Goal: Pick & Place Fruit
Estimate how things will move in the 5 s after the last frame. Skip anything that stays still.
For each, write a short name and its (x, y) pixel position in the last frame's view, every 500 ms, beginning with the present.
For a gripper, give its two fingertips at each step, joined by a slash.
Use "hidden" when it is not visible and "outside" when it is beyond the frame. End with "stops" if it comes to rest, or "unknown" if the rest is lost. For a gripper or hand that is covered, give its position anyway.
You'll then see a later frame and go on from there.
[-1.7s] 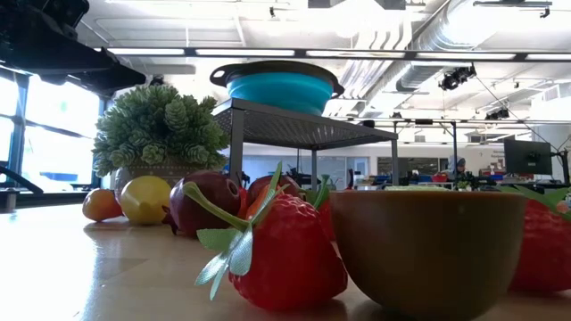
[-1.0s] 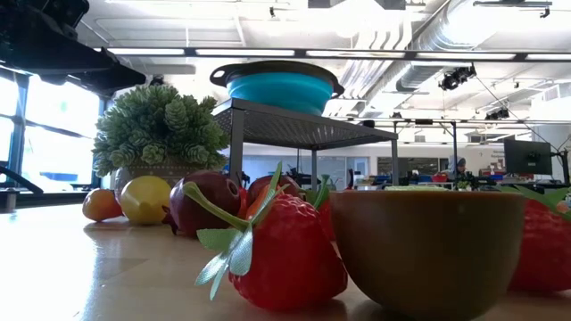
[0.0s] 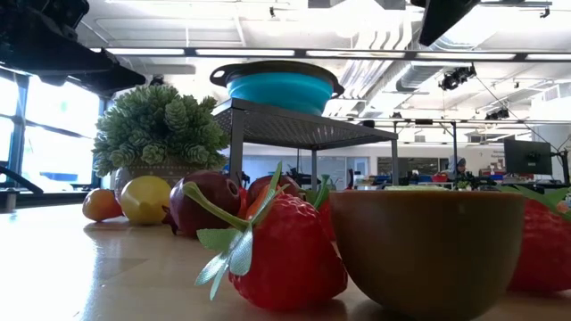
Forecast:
small red-orange fruit: (546, 219) (546, 219) (546, 219) hidden hidden hidden hidden (502, 147) (402, 44) (328, 1) (296, 5)
robot's left gripper: (145, 76)/(116, 65) (140, 94)/(110, 84) (140, 94)/(110, 84) (139, 94)/(110, 84) (139, 95)/(110, 86) stops
robot's right gripper: (460, 6)/(427, 45) (515, 108)/(466, 123) outside/(500, 197) (559, 219)/(485, 209) outside/(499, 232) (563, 247)/(510, 235) (555, 245)/(517, 236) (516, 159)/(488, 165) (382, 25)/(376, 42) outside/(309, 2) (288, 0)/(291, 7)

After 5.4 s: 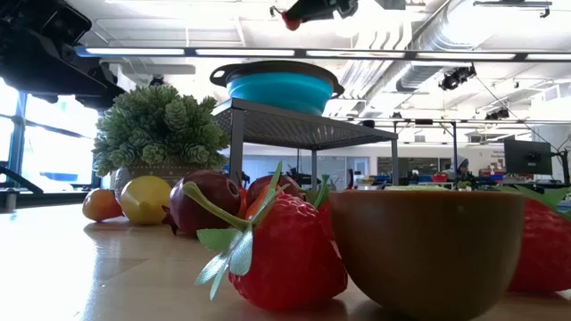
robot's left gripper: (138, 98)/(109, 90) (120, 65)/(70, 47) (108, 62)/(55, 46) (108, 65)/(55, 49) (108, 65)/(55, 50) (108, 66)/(55, 49) (107, 72)/(53, 56) (106, 76)/(52, 61) (105, 78)/(52, 64) (104, 81)/(51, 67) (103, 87)/(49, 76)
robot's right gripper: (287, 17)/(291, 20) (285, 15)/(287, 19) (276, 42)/(279, 45) (286, 70)/(289, 73) (288, 73)/(291, 75) (291, 54)/(294, 59) (332, 22)/(331, 29) (367, 9)/(365, 15) (416, 57)/(415, 57) (424, 141)/(424, 141) (440, 183)/(440, 183)

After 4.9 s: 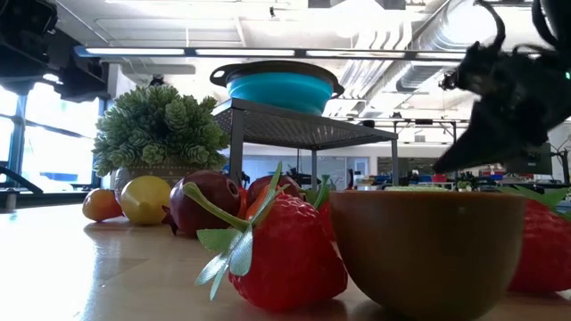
small red strawberry: hidden hidden hidden hidden hidden hidden hidden hidden (364, 121) (339, 62) (315, 20)
robot's left gripper: (103, 85)/(49, 73) (103, 87)/(49, 75) (102, 90)/(48, 79) (101, 91)/(47, 81) (102, 91)/(47, 81) (102, 91)/(47, 81) (102, 91)/(47, 81) (101, 91)/(47, 81) (101, 91)/(47, 81) (100, 95)/(45, 86) (100, 97)/(45, 88)
robot's right gripper: (434, 173)/(434, 173) (439, 192)/(438, 192) (415, 197)/(420, 195) (384, 214)/(383, 210) (363, 217)/(363, 214) (363, 217)/(363, 215) (363, 216)/(363, 215) (361, 200)/(359, 202) (355, 117)/(353, 127) (332, 57)/(331, 70) (300, 3)/(303, 15)

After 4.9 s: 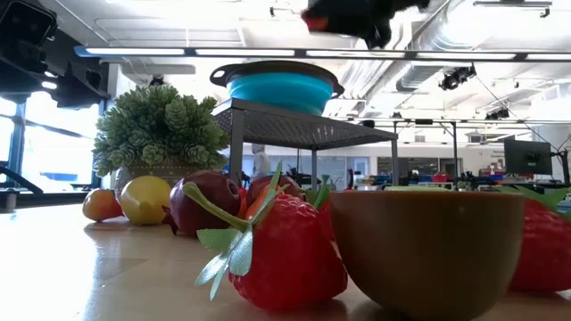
robot's left gripper: (100, 97)/(45, 88) (100, 97)/(45, 88) (100, 97)/(45, 88) (100, 98)/(45, 89) (99, 99)/(44, 91) (99, 100)/(44, 92) (99, 100)/(43, 93) (99, 100)/(44, 93) (99, 99)/(44, 91) (98, 101)/(48, 79) (97, 104)/(50, 76)
robot's right gripper: (305, 14)/(308, 26) (291, 4)/(295, 13) (270, 39)/(276, 45) (263, 78)/(268, 82) (266, 93)/(271, 97) (261, 88)/(268, 92) (285, 49)/(288, 53) (308, 38)/(308, 38) (324, 37)/(324, 37) (360, 17)/(360, 17) (385, 40)/(385, 40)

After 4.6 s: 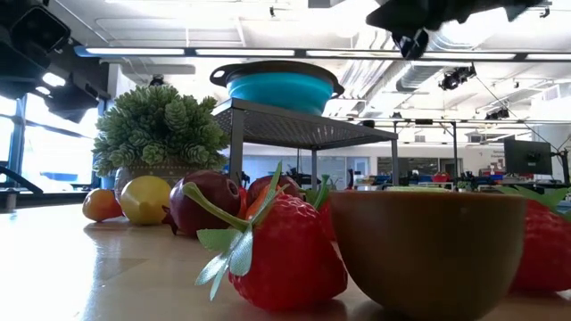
robot's left gripper: (98, 102)/(49, 78) (96, 104)/(51, 75) (112, 87)/(76, 56) (116, 82)/(82, 48) (125, 30)/outside (136, 23)/outside outside outside outside outside outside
robot's right gripper: (364, 19)/(364, 20) (392, 38)/(392, 38) (433, 35)/(433, 36) (448, 55)/(448, 55) (445, 72)/(445, 72) (444, 67)/(444, 67) (444, 66)/(444, 66) (444, 67)/(444, 67) (444, 68)/(444, 68) (446, 75)/(446, 75) (447, 80)/(447, 80)

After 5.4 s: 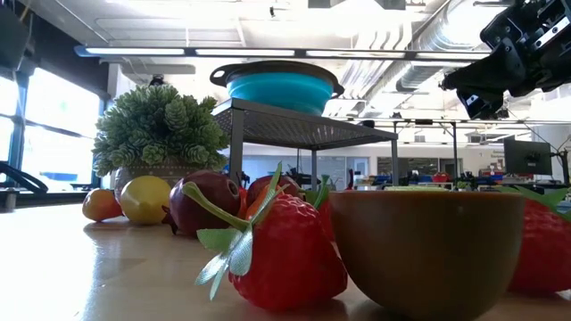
yellow fruit: hidden hidden hidden hidden hidden hidden hidden hidden hidden (7, 70) (159, 18)
robot's left gripper: outside outside outside outside outside outside outside outside outside (56, 123)/(14, 98) (246, 3)/outside

